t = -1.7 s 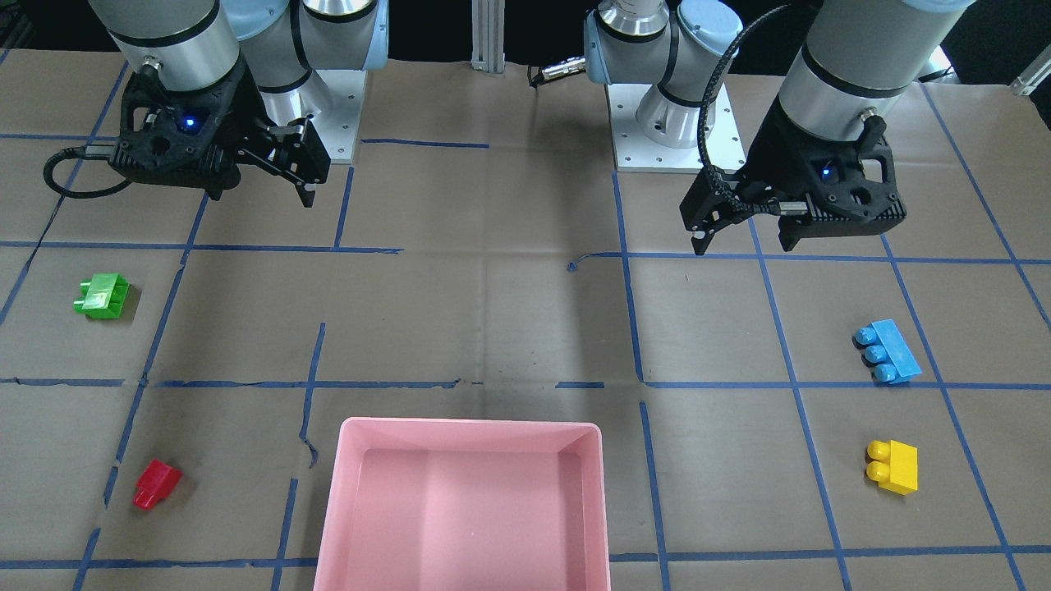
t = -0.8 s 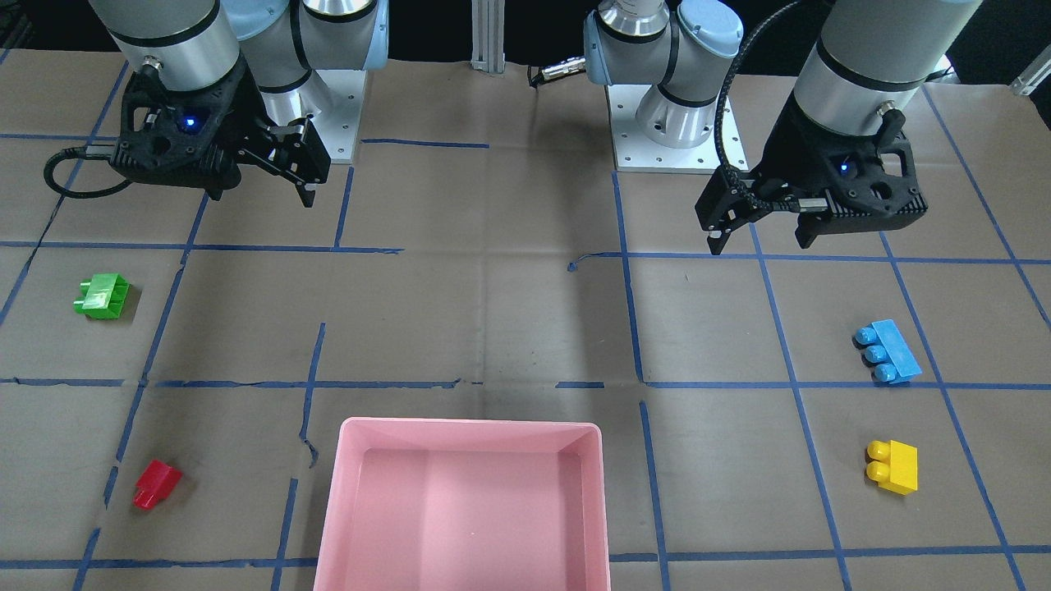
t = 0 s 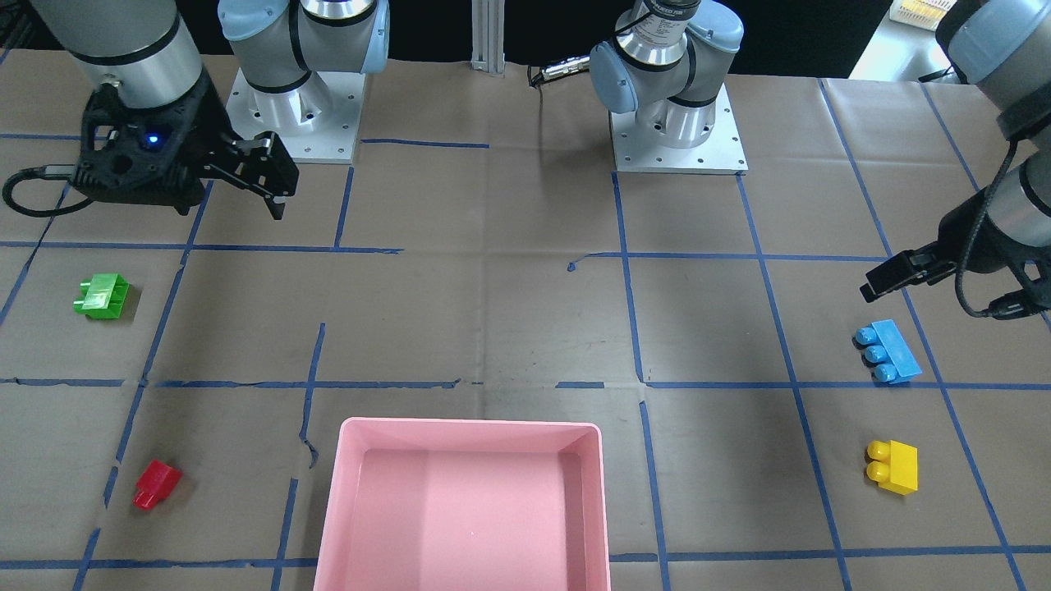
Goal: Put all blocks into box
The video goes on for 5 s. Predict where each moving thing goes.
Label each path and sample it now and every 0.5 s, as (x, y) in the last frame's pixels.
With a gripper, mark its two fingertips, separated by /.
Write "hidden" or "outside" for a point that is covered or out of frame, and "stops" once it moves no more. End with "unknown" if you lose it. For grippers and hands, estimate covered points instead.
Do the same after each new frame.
green block: (102, 297) (102, 297) (102, 297) (102, 297) (102, 297) (102, 297) (102, 299) (102, 300) (90, 304) (43, 319) (57, 339)
blue block: (887, 351) (887, 351) (887, 351) (888, 353) (889, 355) (882, 365) (853, 394) (825, 423) (766, 459) (620, 513) (554, 536)
robot's left gripper: (919, 280)/(862, 295) (932, 317)/(876, 324) (927, 327)/(874, 332) (915, 337)/(864, 341) (907, 340)/(857, 343) (902, 343)/(853, 345) (891, 347)/(858, 348) (884, 375)/(845, 369) (789, 449)/(741, 433) (631, 517)/(586, 490) (584, 521)/(533, 484)
robot's right gripper: (279, 216)/(194, 211) (142, 227)/(55, 223) (40, 231)/outside (51, 264)/outside (89, 292)/(23, 291) (123, 295)/(64, 296) (126, 299)/(69, 300) (136, 293)/(80, 294) (131, 296)/(86, 296) (97, 306)/(56, 306) (23, 333)/outside

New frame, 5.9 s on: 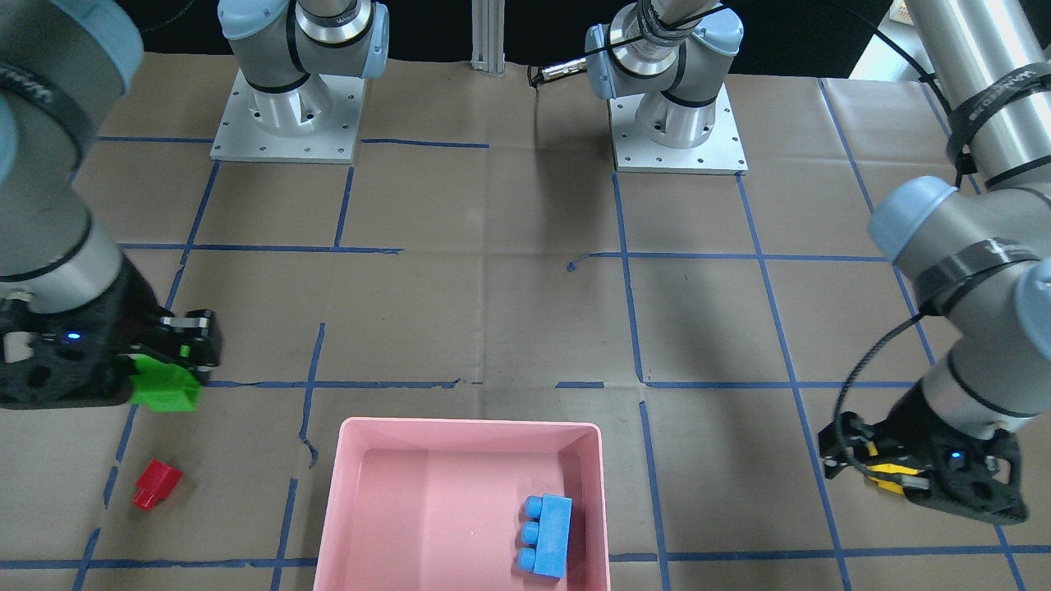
green block: (163, 384) (346, 461) (382, 488) (416, 515) (417, 514) (417, 513) (417, 512) (417, 512) (417, 512) (410, 513) (404, 514)
yellow block: (892, 466) (892, 466) (892, 466) (892, 466) (877, 477) (862, 489) (847, 500) (719, 524) (584, 549) (503, 557) (443, 561)
robot's left gripper: (890, 495)/(811, 474) (950, 448)/(881, 430) (930, 446)/(869, 422) (919, 459)/(860, 435) (912, 464)/(859, 442) (906, 465)/(867, 451) (861, 484)/(819, 474) (732, 528)/(683, 523) (602, 534)/(554, 538) (559, 516)/(498, 524) (579, 466)/(499, 472)
robot's right gripper: (195, 378)/(134, 381) (370, 439)/(316, 440) (413, 487)/(365, 487) (441, 486)/(369, 486) (381, 466)/(301, 465) (229, 473)/(145, 477) (161, 497)/(89, 488) (158, 503)/(94, 483) (169, 500)/(115, 482) (164, 496)/(134, 485) (134, 513)/(110, 505)

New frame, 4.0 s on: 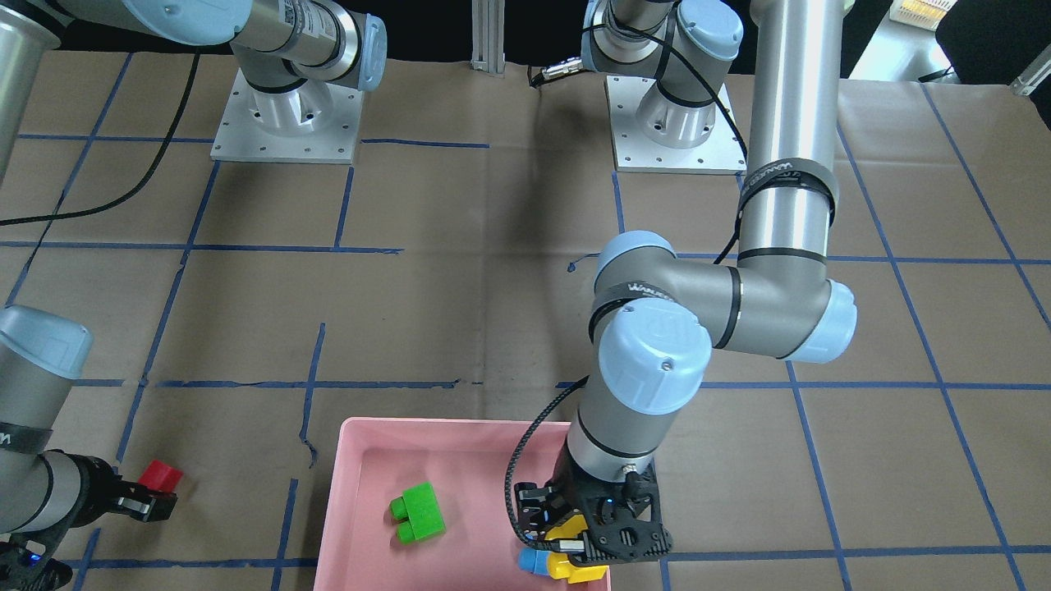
yellow block: (573, 552) (496, 557) (443, 561) stops
red block: (156, 484) (153, 485) (161, 488) (193, 496) (225, 504) hidden hidden hidden hidden hidden hidden
robot's left gripper: (595, 533)/(546, 537) (561, 512)/(495, 521) (582, 459)/(502, 464) (661, 376)/(575, 377) (717, 278)/(632, 283) (737, 223)/(658, 228) (741, 209)/(663, 213) (747, 233)/(666, 238) (749, 226)/(668, 231) (751, 228)/(670, 233) (748, 235)/(668, 240)
robot's right gripper: (169, 500)/(116, 482) (164, 496)/(134, 486) (128, 516)/(104, 508) (107, 529)/(80, 521) (276, 514)/(245, 512) (408, 522)/(378, 522) (427, 531)/(357, 530) (377, 492)/(289, 489) (266, 344)/(175, 336) (284, 243)/(197, 234) (310, 241)/(228, 233)

